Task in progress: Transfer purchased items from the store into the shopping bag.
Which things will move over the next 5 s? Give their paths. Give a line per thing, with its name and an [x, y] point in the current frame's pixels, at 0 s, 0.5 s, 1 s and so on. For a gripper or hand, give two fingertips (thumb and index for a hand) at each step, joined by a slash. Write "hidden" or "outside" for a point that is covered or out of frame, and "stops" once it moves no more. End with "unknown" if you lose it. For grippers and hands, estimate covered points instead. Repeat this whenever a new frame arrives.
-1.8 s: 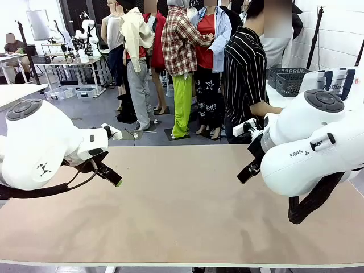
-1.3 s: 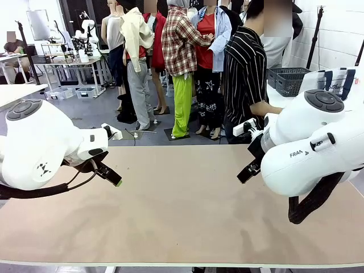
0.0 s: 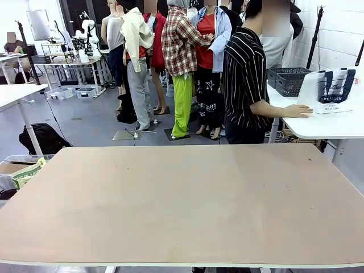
white shopping bag with navy handles: [331, 91] [329, 88] [326, 84] [314, 73] [293, 67] [261, 72] [211, 80] [179, 101] [173, 141] [169, 164] [169, 164]
hand on the left: [305, 106]/[312, 109] [302, 101]/[309, 104] [299, 96]/[306, 98] [287, 90]/[294, 91] [265, 89]/[273, 90] [232, 94]/[240, 96] [193, 101]/[196, 105] [177, 108]/[172, 114] [174, 119]/[169, 126] [171, 125]/[166, 133] [168, 133]/[163, 140]
hand on the right: outside outside outside outside outside [246, 135]/[250, 139] [240, 144]/[244, 148] [241, 150]/[244, 157] [239, 152]/[243, 158] stops

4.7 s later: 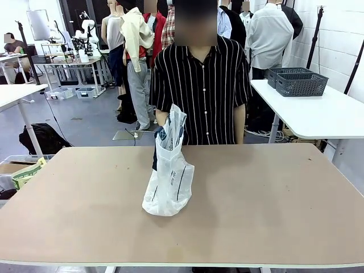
hand on the left: [169, 125]/[164, 133] [168, 138]/[163, 146] [165, 141]/[161, 148] [164, 142]/[160, 148] [162, 142]/[158, 149] [182, 143]/[178, 151] [207, 145]/[203, 153] [234, 133]/[232, 139] [262, 110]/[263, 114] [290, 87]/[294, 90] [299, 83]/[306, 87]
robot's left gripper: outside outside [9, 123]/outside [93, 95]/[72, 94] [93, 94]/[73, 94] [151, 96]/[133, 95] [170, 106]/[154, 106] [174, 109]/[158, 108] [179, 118]/[162, 117] [176, 123]/[160, 122] [173, 125]/[164, 124]
robot's right gripper: outside outside outside/[363, 109] [292, 103]/[263, 101] [294, 101]/[265, 100] [242, 111]/[215, 108] [217, 126]/[190, 119] [210, 130]/[181, 124] [203, 139]/[173, 133] [201, 146]/[173, 141] [191, 148]/[178, 145]

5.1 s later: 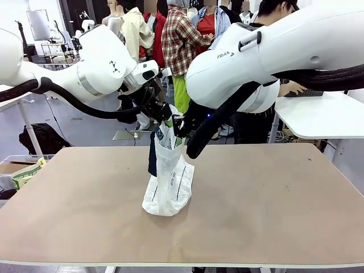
white shopping bag with navy handles: [169, 164] [168, 161] [155, 156] [142, 151] [133, 166] stops
dark gray plastic basket: [301, 84] [299, 86] [299, 81] [298, 76] [289, 82] [272, 91] [253, 106] [234, 121] [240, 136] [235, 166] [236, 167]
brown spiral notebook: hidden hidden hidden hidden hidden hidden hidden [215, 121] [219, 135] [213, 165] [214, 166]
black-handled scissors: hidden hidden hidden hidden hidden hidden hidden hidden [237, 138] [232, 168] [232, 169]
white marker with black cap: hidden hidden hidden hidden hidden hidden hidden [222, 118] [226, 130] [220, 158] [220, 158]
red tape dispenser: hidden hidden hidden hidden hidden hidden hidden hidden [249, 138] [244, 167] [245, 168]
hand on the left: [300, 84]/[308, 88] [297, 85]/[305, 90] [289, 82]/[296, 86] [280, 79]/[288, 83] [276, 75]/[286, 77] [251, 81]/[261, 88] [230, 91]/[233, 100] [209, 103]/[205, 112] [214, 105]/[208, 113] [206, 134]/[202, 144] [206, 135]/[203, 144]
hand on the right: outside outside outside outside outside outside outside [247, 93]/[256, 105] [255, 104]/[264, 115] [250, 132]/[260, 142] [251, 133]/[261, 143]
robot's left gripper: [172, 125]/[165, 124] [167, 124]/[167, 123] [147, 117]/[147, 117] [108, 122]/[108, 122] [105, 137]/[104, 137] stops
robot's right gripper: [188, 148]/[179, 146] [186, 146]/[186, 146] [200, 143]/[200, 143] [179, 150]/[179, 150] [167, 154]/[167, 154] stops

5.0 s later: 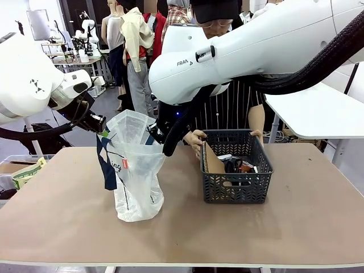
brown spiral notebook: [214, 166] [214, 166] [214, 166] [215, 166] [217, 165] [225, 164] hidden [134, 91] [135, 161] [135, 168] [135, 168]
hand on the left: [206, 135]/[203, 144] [206, 135]/[203, 144] [206, 135]/[203, 144] [212, 142]/[208, 145] [217, 148]/[214, 146] [218, 140]/[208, 140] [166, 90]/[159, 95] [136, 71]/[130, 80] [149, 110]/[147, 119] [216, 123]/[211, 131] [237, 167]/[222, 174]

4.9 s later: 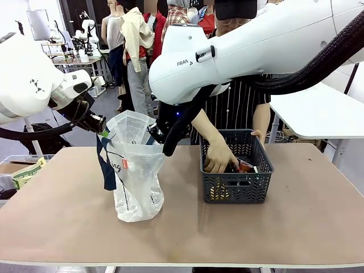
yellow utility knife: [215, 178] [216, 177] [189, 146] [163, 114] hidden hidden hidden hidden hidden hidden hidden
black and pink tool: hidden [240, 183] [240, 183] [240, 183] [240, 183] [240, 183] [240, 182] [241, 182] [241, 173] [237, 149] hidden
hand on the left: [238, 167]/[222, 173] [233, 168]/[221, 175] [200, 141]/[190, 148] [167, 115]/[160, 121] [149, 121]/[140, 125] [145, 136]/[132, 140] [185, 127]/[176, 135] [245, 164]/[231, 176] [251, 165]/[242, 178] [240, 146]/[236, 157] [164, 103]/[156, 109]

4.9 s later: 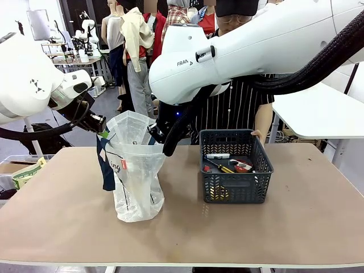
black and pink tool: hidden [133, 93] [139, 133] [141, 149] stops
yellow and black screwdriver: [221, 167] [221, 167] [221, 167] [221, 167] [221, 168] [222, 168] [225, 167] [217, 160] [167, 131] hidden hidden
hand on the left: [170, 103]/[162, 109] [140, 101]/[133, 108] [150, 112]/[133, 119] [199, 119]/[191, 127] [219, 145]/[212, 150] [224, 170]/[215, 172] [225, 168]/[218, 171] [217, 160]/[210, 165] [170, 128]/[162, 134] [166, 114]/[158, 121] [191, 113]/[184, 119]

